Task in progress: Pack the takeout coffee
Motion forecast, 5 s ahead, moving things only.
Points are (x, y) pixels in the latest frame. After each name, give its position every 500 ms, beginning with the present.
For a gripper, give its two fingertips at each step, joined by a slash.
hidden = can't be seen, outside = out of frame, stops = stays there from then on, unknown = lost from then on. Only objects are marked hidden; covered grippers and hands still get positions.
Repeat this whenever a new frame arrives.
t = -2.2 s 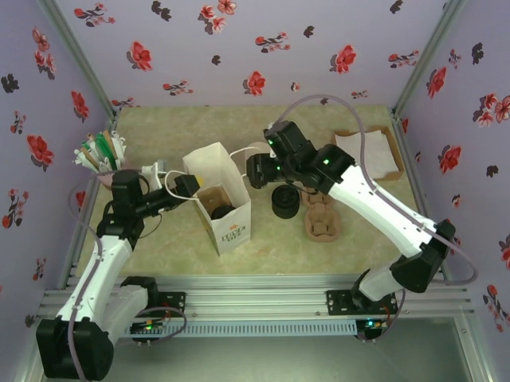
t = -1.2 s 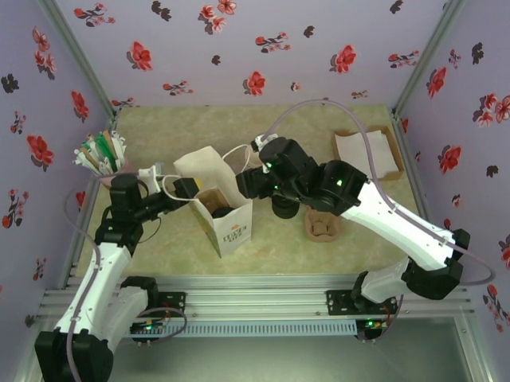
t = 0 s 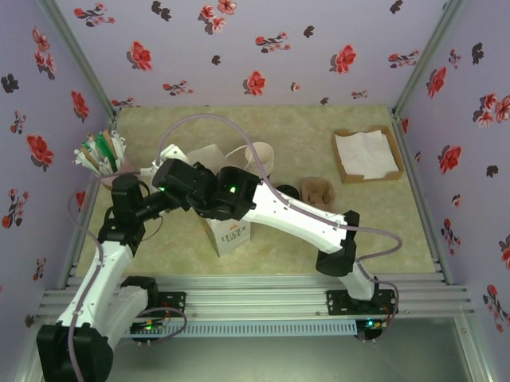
brown paper-wrapped straw: (114, 154) (114, 154) hidden hidden hidden (114, 154) (114, 154) (114, 154) (114, 154) (114, 150) (113, 141)
robot's left gripper: (191, 190)/(202, 182) (188, 194)/(200, 185) (185, 196)/(197, 188) (157, 186)/(177, 177) (124, 160)/(154, 147) (103, 131)/(125, 122) (95, 128)/(110, 122) (102, 139)/(110, 135) (104, 139)/(108, 137) (100, 136)/(101, 136) (94, 122)/(95, 121)
robot's right gripper: (183, 180)/(187, 177) (195, 173)/(195, 173) (203, 173)/(204, 173) (194, 179)/(206, 172) (192, 182)/(221, 166) (247, 170)/(266, 163) (264, 173)/(278, 169) stops

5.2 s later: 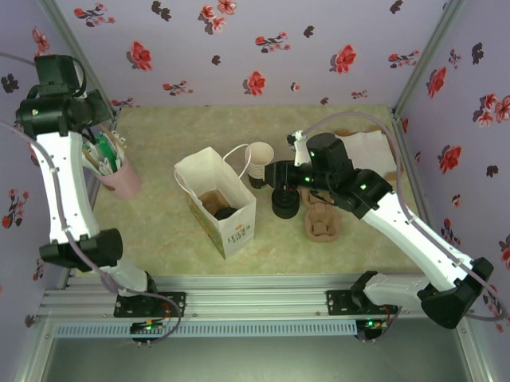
brown paper-wrapped straw: (112, 138) (134, 123) (196, 124) (198, 138) (200, 152) (202, 166) (214, 184) (224, 202) (227, 209) stops
robot's left gripper: (91, 112)/(92, 112) (99, 107)/(99, 106) (155, 102)/(155, 102) (172, 120)/(172, 120) (151, 131)/(152, 131) (185, 136)/(186, 136) (193, 146)/(208, 149) (173, 132)/(207, 136) (134, 171)/(166, 165) (156, 205)/(170, 200) (151, 207)/(176, 197)
robot's right gripper: (265, 171)/(278, 169) (279, 172)/(297, 171) (295, 178)/(314, 178) (297, 182)/(316, 183) (312, 174)/(331, 178) (345, 163)/(363, 172) (356, 148)/(369, 155) (354, 152)/(368, 158) (351, 157)/(365, 163) (354, 158)/(360, 160) (356, 157)/(360, 158)

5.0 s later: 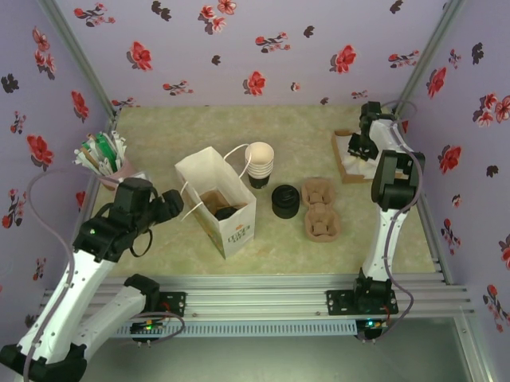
white paper napkin: (366, 156) (366, 155) (369, 137) (372, 117) (320, 122) (254, 133) (203, 147) (208, 173) (215, 177) (217, 173) (220, 184)
robot's left gripper: (152, 207)/(176, 197) (138, 206)/(168, 194) (140, 218)/(155, 211) (136, 215)/(165, 203) (128, 211)/(156, 200) (136, 227)/(147, 221) (169, 217)/(175, 212) (177, 199)/(181, 195) (184, 187)/(189, 182) (184, 184)/(188, 180) (187, 180)/(191, 176)
robot's right gripper: (356, 157)/(360, 158) (360, 151)/(361, 151) (368, 138)/(369, 138) (377, 121)/(378, 121) (349, 104)/(350, 105) (265, 116)/(265, 116) (213, 156)/(214, 156) (221, 178)/(221, 178) (230, 180)/(230, 180) (223, 184)/(224, 183) (220, 193)/(221, 193)

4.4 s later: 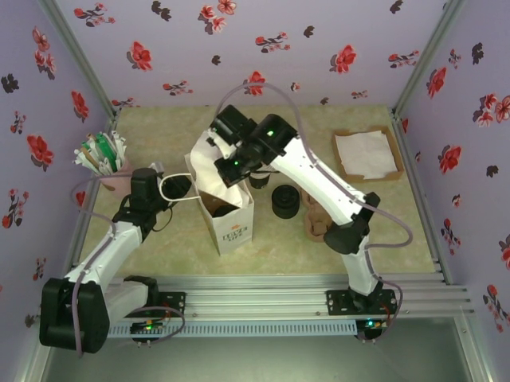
white paper napkin: (216, 170) (221, 185) (219, 183) stops
robot's left gripper: (184, 184)/(188, 180) (186, 182)/(190, 178) (189, 173)/(193, 169) (182, 172)/(190, 165) (158, 182)/(170, 169) (142, 200)/(160, 182) (132, 208)/(154, 191) (127, 201)/(155, 191) (134, 198)/(162, 192) (136, 190)/(164, 184) (136, 185)/(164, 180)
robot's right gripper: (226, 178)/(227, 178) (220, 192)/(221, 192) (222, 196)/(222, 196) (222, 193)/(232, 186) (218, 176)/(233, 167) (207, 160)/(217, 156) (208, 169)/(216, 166) (222, 155)/(249, 146) (326, 168)/(361, 167) (364, 196)/(392, 207) (352, 182)/(379, 190)

